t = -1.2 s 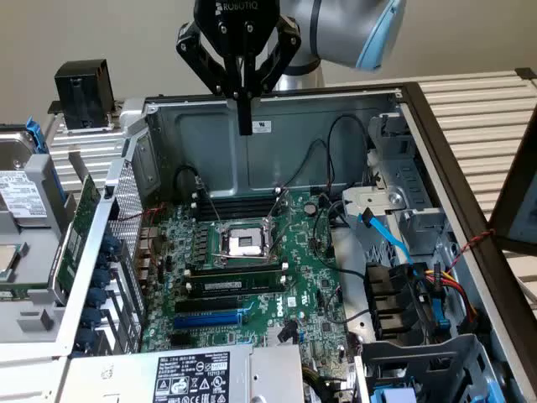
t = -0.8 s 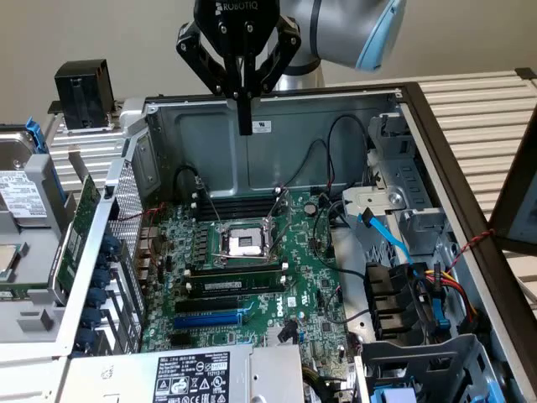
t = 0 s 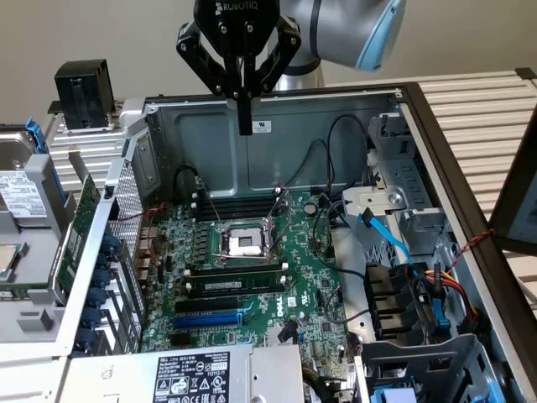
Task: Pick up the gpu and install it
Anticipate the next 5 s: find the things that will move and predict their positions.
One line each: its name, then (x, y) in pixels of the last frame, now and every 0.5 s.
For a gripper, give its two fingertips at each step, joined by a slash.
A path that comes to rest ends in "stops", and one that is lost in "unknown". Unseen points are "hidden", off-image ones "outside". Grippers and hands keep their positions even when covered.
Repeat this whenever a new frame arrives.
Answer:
black Robotiq gripper: (243, 134)/(249, 134) (230, 135)/(236, 135) (217, 137)/(224, 137) (204, 138)/(211, 138) (190, 139)/(197, 139) (173, 139)/(180, 139) (156, 140)/(163, 140) (139, 141)/(146, 141) (122, 146)/(129, 145) (105, 150)/(112, 150) (88, 155)/(95, 154)

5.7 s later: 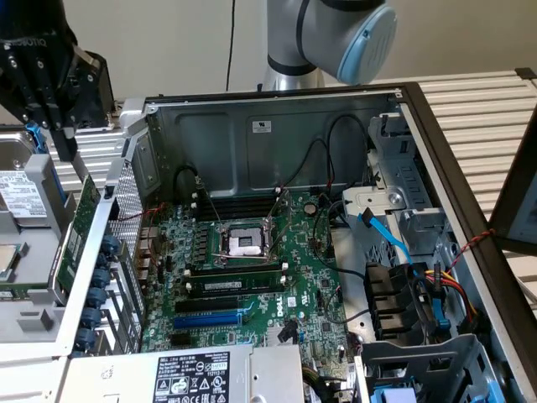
black Robotiq gripper: (64, 161)/(71, 160) (60, 163)/(67, 162) (56, 164)/(63, 163) (53, 166)/(59, 164) (47, 168)/(54, 167) (36, 174)/(43, 172) (24, 177)/(31, 175) (23, 177)/(30, 175) (23, 177)/(30, 175) (22, 177)/(33, 175) (20, 178)/(38, 175)

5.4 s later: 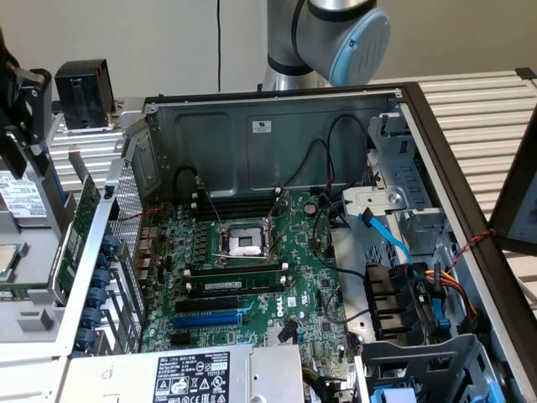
black Robotiq gripper: (18, 178)/(42, 175) (14, 182)/(38, 179) (12, 187)/(35, 184) (10, 193)/(33, 191) (13, 199)/(35, 196) (16, 205)/(38, 202) (18, 211)/(40, 208) (21, 216)/(43, 213) (23, 219)/(44, 217) (26, 228)/(46, 226) (27, 234)/(50, 233)

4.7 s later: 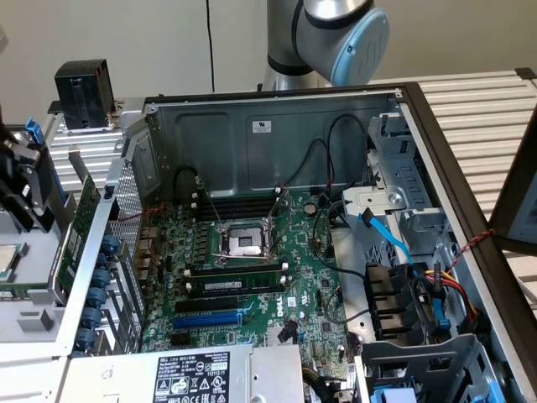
black Robotiq gripper: (28, 232)/(47, 229) (27, 236)/(53, 236) (29, 240)/(58, 241) (33, 245)/(62, 245) (37, 249)/(66, 249) (41, 253)/(71, 252) (45, 255)/(75, 253) (46, 255)/(75, 251) (47, 255)/(76, 251) stops

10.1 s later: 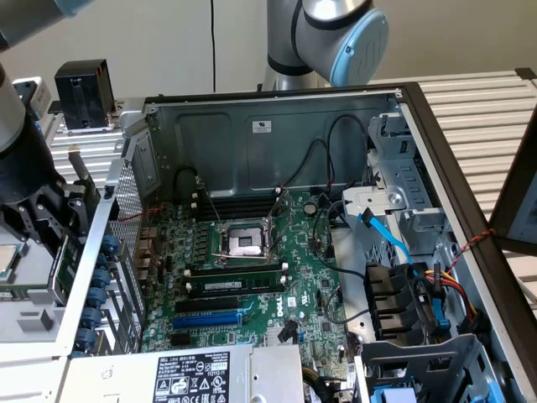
green graphics card: (74, 238) (74, 238) (74, 238) (74, 238) (74, 238) (74, 238) (72, 235) (69, 222) (64, 209) (59, 194) (53, 180)
black Robotiq gripper: (57, 259)/(81, 253) (59, 257)/(80, 254) (61, 256)/(77, 255) (61, 256)/(77, 255) (62, 256)/(77, 256) (63, 256)/(76, 256) (65, 252)/(75, 254) (62, 239)/(72, 241) (57, 225)/(67, 226) (52, 210)/(62, 212) (47, 196)/(57, 197)

